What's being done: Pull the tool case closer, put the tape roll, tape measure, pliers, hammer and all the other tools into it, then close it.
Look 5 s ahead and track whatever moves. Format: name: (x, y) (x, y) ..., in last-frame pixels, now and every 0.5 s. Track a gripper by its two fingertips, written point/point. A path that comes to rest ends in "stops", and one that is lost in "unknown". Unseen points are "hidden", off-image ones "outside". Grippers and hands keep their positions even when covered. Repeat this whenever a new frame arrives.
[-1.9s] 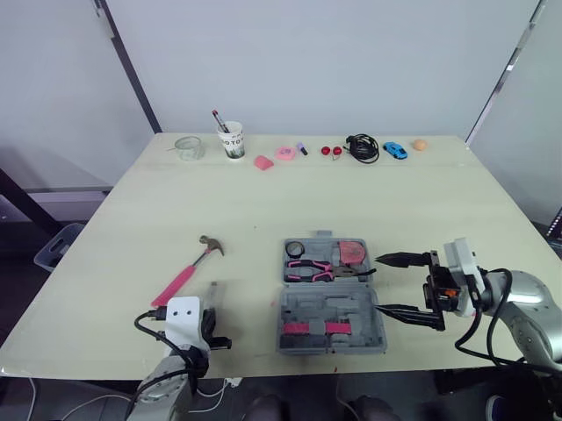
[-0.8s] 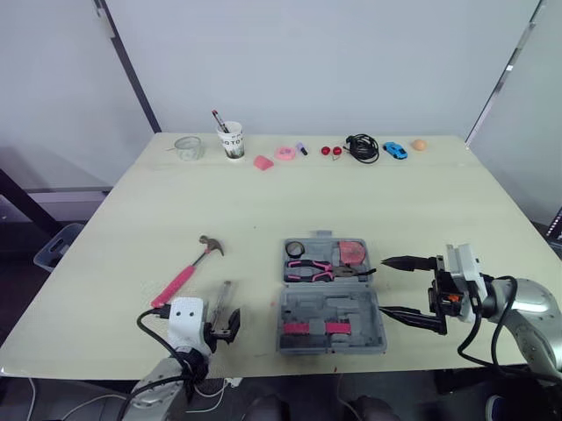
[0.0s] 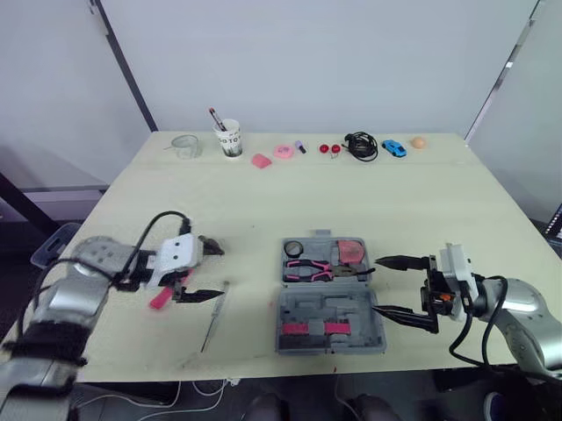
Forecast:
clear tester screwdriver: (216, 314) (216, 314) (216, 314) (218, 314) (228, 303) (243, 276) (228, 271) (236, 282) (238, 291) (236, 300) (238, 298)
left gripper: (207, 252)/(224, 292) (198, 298)/(233, 270) (198, 297)/(236, 302) (209, 300)/(236, 306) (225, 294)/(233, 295) (238, 274)/(245, 271) (238, 263)/(243, 267) (236, 277)/(243, 279) (235, 285)/(243, 286) (234, 291)/(242, 292) (221, 300)/(252, 303)

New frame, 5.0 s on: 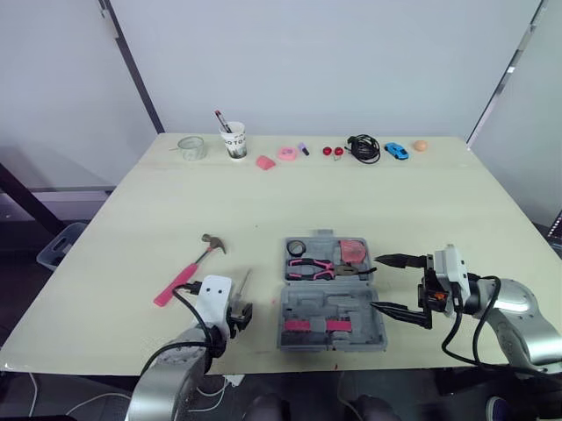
clear tester screwdriver: (238, 298) (238, 299) (227, 296) (240, 278) (276, 275) (295, 281) (308, 288) (311, 292) (317, 292) stops
left gripper: (221, 300)/(252, 303) (229, 295)/(246, 296) (227, 289)/(234, 291) (243, 271)/(248, 277) (287, 273)/(290, 279) (307, 281)/(309, 287) (318, 288)/(319, 295) (320, 291)/(322, 297) (324, 290)/(326, 299) (325, 285)/(326, 305) (327, 273)/(329, 298)
right gripper: (374, 259)/(370, 303) (372, 261)/(368, 306) (370, 260)/(367, 306) (372, 262)/(369, 307) (382, 264)/(377, 308) (387, 265)/(380, 308) (391, 267)/(383, 309) stops

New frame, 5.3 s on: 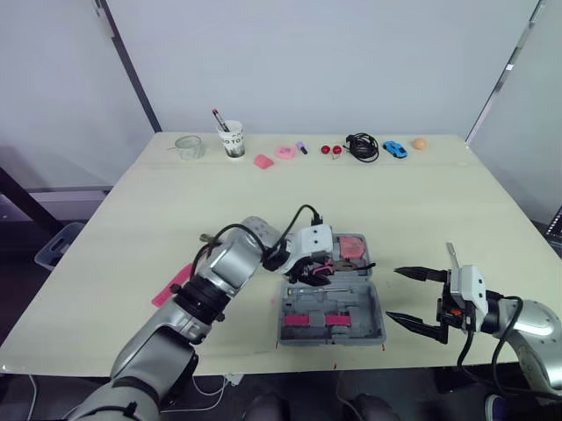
left gripper: (330, 259)/(332, 282) (330, 267)/(331, 277) (329, 276)/(329, 280) (327, 285)/(327, 289) (306, 261)/(306, 265) (229, 261)/(246, 272) (145, 299)/(181, 304) (130, 302)/(170, 306) (143, 285)/(180, 292) (161, 270)/(195, 278) (179, 257)/(211, 266)
right gripper: (393, 270)/(385, 312) (394, 270)/(385, 312) (395, 270)/(386, 312) (396, 271)/(388, 313) (408, 258)/(393, 292) (454, 272)/(429, 293) (510, 304)/(477, 316) (519, 301)/(485, 312) (487, 278)/(457, 298) (454, 274)/(433, 305) (425, 272)/(413, 311)

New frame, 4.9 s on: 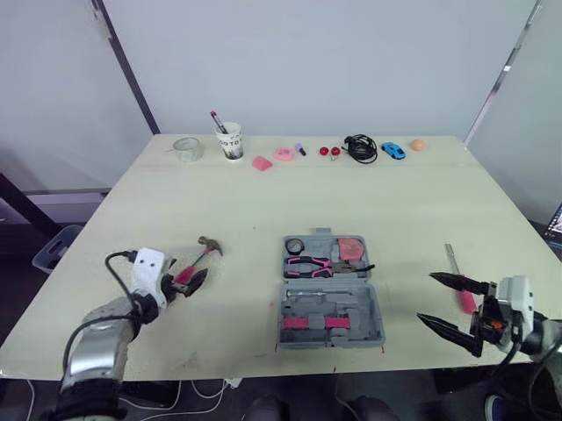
pink-handled hammer: (188, 271) (188, 271) (188, 273) (190, 288) (189, 301) (189, 301) (189, 309) (203, 329) (192, 308) (230, 263) (285, 266)
left gripper: (176, 259)/(208, 268) (193, 250)/(220, 257) (203, 246)/(227, 252) (205, 259)/(233, 265) (199, 271)/(229, 277) (198, 270)/(215, 274) (202, 275)/(210, 278) (214, 291)/(223, 294) (209, 272)/(217, 276) (261, 241)/(266, 248) (319, 255)/(322, 267)
right gripper: (429, 275)/(416, 314) (412, 260)/(400, 300) (401, 250)/(389, 291) (396, 247)/(384, 288) (394, 247)/(383, 288) (395, 251)/(383, 291) (395, 254)/(383, 296) (392, 258)/(382, 301) (390, 262)/(383, 305) (395, 260)/(387, 304) (400, 261)/(392, 305)

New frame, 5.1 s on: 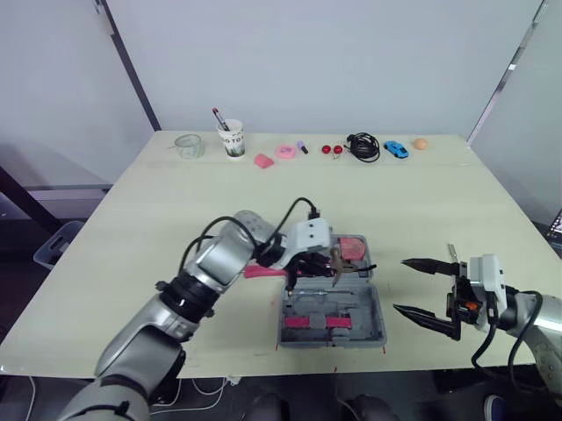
pink-handled hammer: (296, 269) (329, 297) (332, 298) (331, 304) stops
left gripper: (330, 261)/(333, 273) (360, 298)/(362, 307) (362, 302)/(364, 311) (363, 302)/(365, 317) (358, 288)/(357, 311) (343, 275)/(342, 300) (331, 283)/(331, 298) (328, 296)/(329, 301) (323, 296)/(324, 300) (290, 260)/(296, 268) (209, 263)/(238, 282)
right gripper: (400, 261)/(393, 305) (415, 268)/(408, 313) (416, 267)/(408, 310) (416, 269)/(406, 312) (415, 269)/(405, 313) (411, 268)/(402, 311) (410, 268)/(402, 311) (411, 272)/(403, 315) (416, 274)/(406, 314) (436, 268)/(419, 300) (476, 279)/(449, 300)

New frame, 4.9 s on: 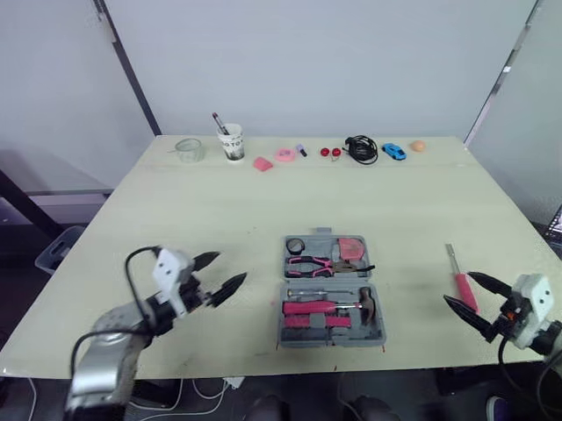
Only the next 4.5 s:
pink-handled screwdriver: (462, 282) (462, 282) (462, 282) (459, 280) (456, 278) (446, 279) (426, 284) (410, 290) (412, 295) (413, 300)
left gripper: (220, 253)/(247, 273) (169, 306)/(201, 318) (179, 282)/(210, 299) (219, 263)/(242, 291) (260, 243)/(275, 282) (283, 234)/(293, 281) (281, 241)/(289, 290) (278, 248)/(283, 299) (265, 254)/(266, 305) (253, 260)/(249, 311)
right gripper: (467, 273)/(443, 296) (509, 304)/(476, 316) (515, 291)/(479, 299) (496, 284)/(464, 290) (477, 276)/(450, 280) (456, 274)/(434, 277) (432, 280)/(417, 283) (414, 284)/(402, 289) (415, 276)/(399, 289) (416, 268)/(396, 290)

